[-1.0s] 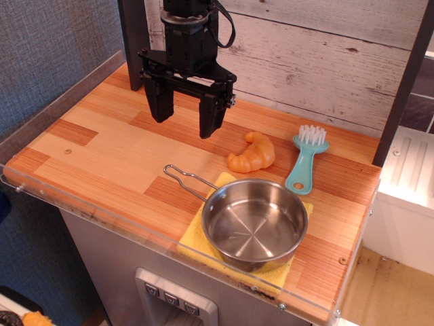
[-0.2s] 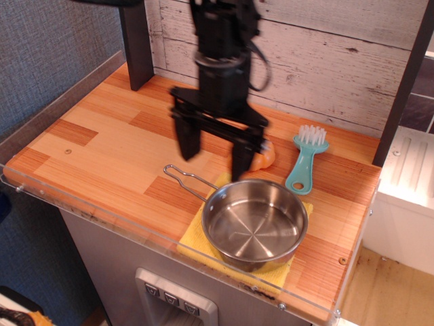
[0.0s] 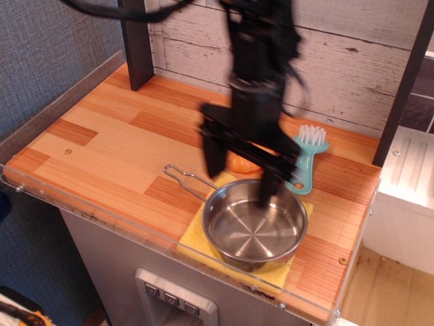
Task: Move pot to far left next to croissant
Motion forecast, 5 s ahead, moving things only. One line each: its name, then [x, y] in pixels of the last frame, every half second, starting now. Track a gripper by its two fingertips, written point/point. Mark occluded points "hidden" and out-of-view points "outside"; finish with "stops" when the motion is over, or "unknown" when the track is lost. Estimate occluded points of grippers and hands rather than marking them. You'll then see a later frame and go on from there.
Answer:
steel pot with wire handle: [251, 221] [251, 221] [251, 221] [249, 220] [248, 218] [221, 176] [195, 134] [169, 105] [174, 108] [180, 110] [180, 112]
black robot gripper: [214, 177]/[264, 205] [247, 209]/[295, 246] [263, 223]/[313, 262] [270, 238]/[301, 265] [277, 253]/[290, 267] [258, 202]/[269, 212] [239, 151]/[248, 158] [205, 120]/[215, 126] [206, 122]/[216, 127] [209, 126]/[219, 131] [207, 128]/[219, 133]

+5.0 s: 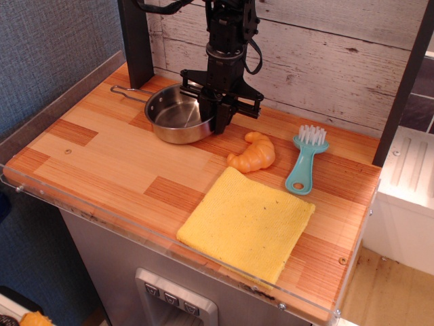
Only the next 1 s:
black robot gripper: [207, 128]/[219, 133] [200, 120]/[228, 129] [192, 112]/[237, 126]

